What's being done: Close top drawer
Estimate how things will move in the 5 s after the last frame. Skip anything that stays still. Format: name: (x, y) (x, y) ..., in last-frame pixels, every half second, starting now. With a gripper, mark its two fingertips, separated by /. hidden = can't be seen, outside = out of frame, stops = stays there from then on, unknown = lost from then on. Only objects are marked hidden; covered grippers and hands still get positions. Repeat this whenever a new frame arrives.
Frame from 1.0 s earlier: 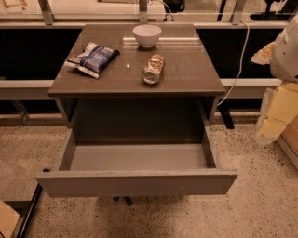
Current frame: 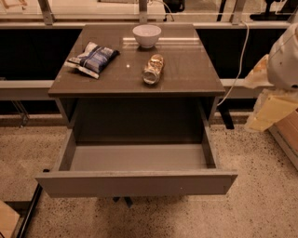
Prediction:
robot gripper with yellow fingers: (245, 84)/(249, 129) (231, 117)/(234, 128) (229, 127)/(231, 139) (223, 134)/(226, 145) (207, 156)/(210, 163) (202, 167)/(205, 175) (201, 176)/(203, 183) (200, 174)/(203, 182) (198, 172)/(201, 180) (193, 165)/(196, 172) (193, 165)/(196, 172)

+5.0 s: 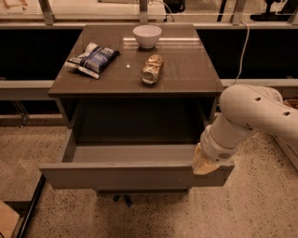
grey top drawer: (137, 143) (137, 143) (137, 143) (137, 143) (137, 143) (137, 142) (138, 138) (138, 134) (137, 131) (137, 128) (137, 120)
robot gripper with yellow fingers: (193, 165)/(196, 172) (193, 164)/(196, 172) (193, 164)/(196, 172) (194, 165)/(197, 172) (201, 172)/(204, 180) (207, 178)/(210, 186) (201, 174)/(204, 181) (195, 169)/(198, 176) (194, 168)/(197, 175) (187, 155)/(189, 162) (184, 152)/(186, 159)

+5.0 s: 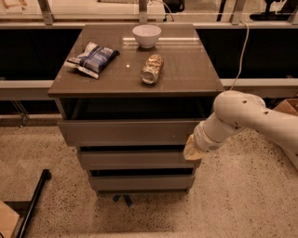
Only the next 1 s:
robot gripper with yellow fingers: (184, 152)/(186, 159) (179, 145)/(182, 156) (166, 129)/(171, 152)

